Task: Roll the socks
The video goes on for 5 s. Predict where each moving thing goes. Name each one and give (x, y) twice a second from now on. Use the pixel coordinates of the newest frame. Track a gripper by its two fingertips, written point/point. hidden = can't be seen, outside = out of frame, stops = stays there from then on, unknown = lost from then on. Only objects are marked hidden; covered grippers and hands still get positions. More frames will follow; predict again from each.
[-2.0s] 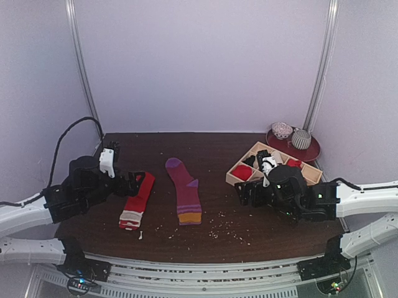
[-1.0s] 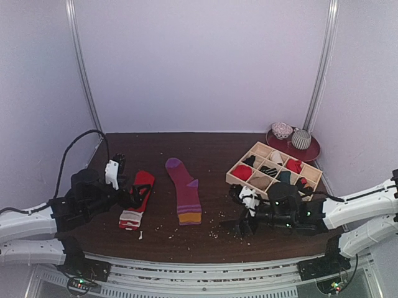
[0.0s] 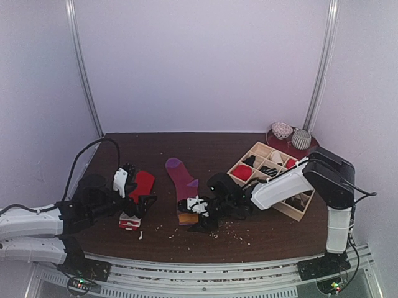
purple sock with orange cuff: (185, 191) (185, 192) (186, 196) (188, 199) (190, 202) (190, 202) (189, 203) (188, 203) (188, 202) (191, 203) (193, 205)
left gripper: (157, 197)/(150, 206) (157, 201)/(152, 207) (166, 213)/(163, 218) (176, 222)/(175, 227) (186, 232)/(187, 236) (188, 231)/(188, 235) (189, 231)/(189, 233) (190, 231)/(190, 234) (189, 231)/(189, 234) (181, 232)/(181, 241) (186, 233)/(187, 240)
right gripper: (193, 224)/(187, 230) (187, 220)/(186, 222) (187, 222)/(187, 225) (188, 226)/(189, 229) (190, 230)/(191, 233) (193, 227)/(194, 230) (201, 224)/(198, 229) (205, 230)/(199, 237) (196, 225)/(194, 230) (198, 225)/(199, 229) (198, 228)/(199, 232)

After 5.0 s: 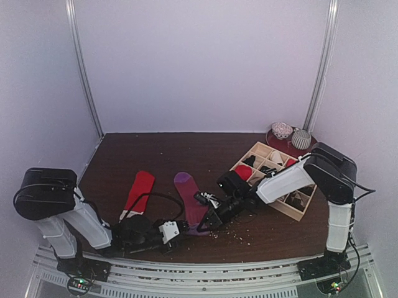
left gripper: (185, 233)/(187, 240) (193, 233)/(196, 239) (194, 233)/(196, 239) (186, 233)/(187, 240) (189, 234)/(191, 243) (196, 233)/(198, 240) (197, 232)/(198, 235) (203, 229)/(202, 232) stops
right gripper: (198, 228)/(199, 232) (198, 229)/(199, 232) (198, 229)/(200, 232) (198, 230)/(200, 233) (198, 230)/(200, 233) (199, 230)/(200, 233) (202, 229)/(203, 232) (217, 229)/(215, 236) (212, 229)/(212, 238) (208, 228)/(208, 237) (206, 228)/(206, 235)

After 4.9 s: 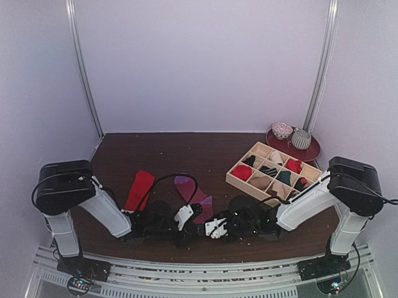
left gripper: (203, 229)/(202, 232) (194, 229)/(195, 235) (185, 230)/(188, 238) (185, 230)/(188, 238) (190, 230)/(192, 236) (194, 230)/(195, 234) (196, 229)/(196, 232) (198, 228)/(197, 231) (197, 228)/(197, 230) (197, 228)/(197, 231) (182, 228)/(175, 235)
right gripper: (206, 228)/(206, 235) (205, 228)/(206, 234) (204, 228)/(205, 232) (203, 229)/(205, 232) (203, 229)/(205, 232) (206, 229)/(206, 233) (217, 230)/(214, 236) (219, 231)/(215, 238) (207, 230)/(207, 238) (203, 228)/(204, 235) (198, 227)/(199, 231)

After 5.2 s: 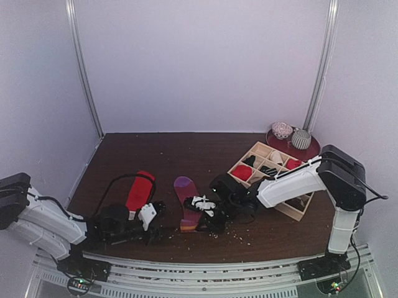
purple sock with orange cuff: (190, 205) (192, 208) (195, 211) (197, 211) (197, 211) (197, 210) (196, 210) (198, 211) (199, 213) (199, 216) (200, 219)
left gripper: (175, 228)/(164, 237) (184, 232)/(183, 239) (190, 234)/(192, 240) (194, 233)/(194, 236) (198, 232)/(197, 234) (198, 232)/(198, 234) (195, 233)/(194, 236) (189, 234)/(190, 240) (191, 234)/(192, 240) (196, 235)/(196, 239) (201, 235)/(200, 238)
right gripper: (197, 227)/(197, 230) (197, 231)/(198, 234) (199, 234)/(200, 237) (213, 230)/(213, 237) (212, 231)/(212, 239) (205, 232)/(206, 237) (201, 231)/(202, 235) (200, 232)/(201, 235) (204, 232)/(205, 236) (211, 232)/(211, 236) (218, 232)/(216, 237)

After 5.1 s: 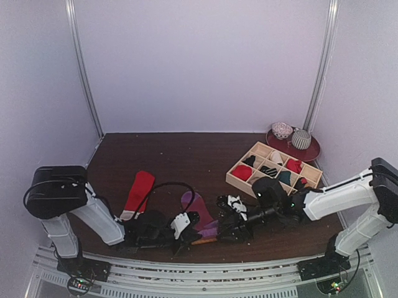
purple sock with orange cuff: (200, 220) (200, 220) (198, 220) (194, 220) (193, 221) (192, 223) (193, 223) (195, 224) (194, 224) (191, 224) (186, 224)
left gripper: (201, 235)/(200, 238) (205, 234)/(203, 237) (198, 236)/(199, 241) (178, 244)/(186, 255) (184, 245)/(189, 256) (186, 244)/(192, 250) (192, 242)/(194, 245) (196, 239)/(195, 242) (198, 239)/(197, 242) (191, 241)/(194, 244) (177, 244)/(186, 248)
right gripper: (218, 232)/(217, 237) (218, 239)/(214, 247) (209, 238)/(209, 244) (204, 238)/(203, 242) (200, 240)/(201, 243) (200, 243)/(201, 247) (203, 244)/(204, 247) (224, 242)/(220, 249) (214, 241)/(213, 248) (204, 240)/(204, 245) (196, 241)/(195, 244)

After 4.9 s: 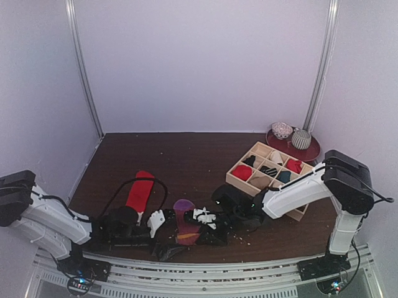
purple sock with orange cuff: (187, 223) (184, 226) (184, 227) (182, 228) (179, 230) (179, 230) (178, 231) (180, 231) stops
left gripper: (177, 243)/(188, 247) (178, 244)/(183, 249) (182, 243)/(184, 246) (183, 243)/(183, 245) (180, 245)/(180, 248) (176, 247)/(179, 253) (171, 248)/(176, 251) (173, 248)/(178, 254) (174, 247)/(179, 254) (175, 247)/(179, 251) (177, 245)/(178, 247)
right gripper: (197, 240)/(196, 243) (192, 244)/(193, 247) (198, 242)/(198, 248) (207, 238)/(206, 248) (196, 243)/(197, 250) (189, 245)/(190, 250) (186, 246)/(185, 249) (185, 245)/(186, 248) (184, 245)/(186, 248) (185, 247)/(187, 250) (200, 237)/(197, 249)

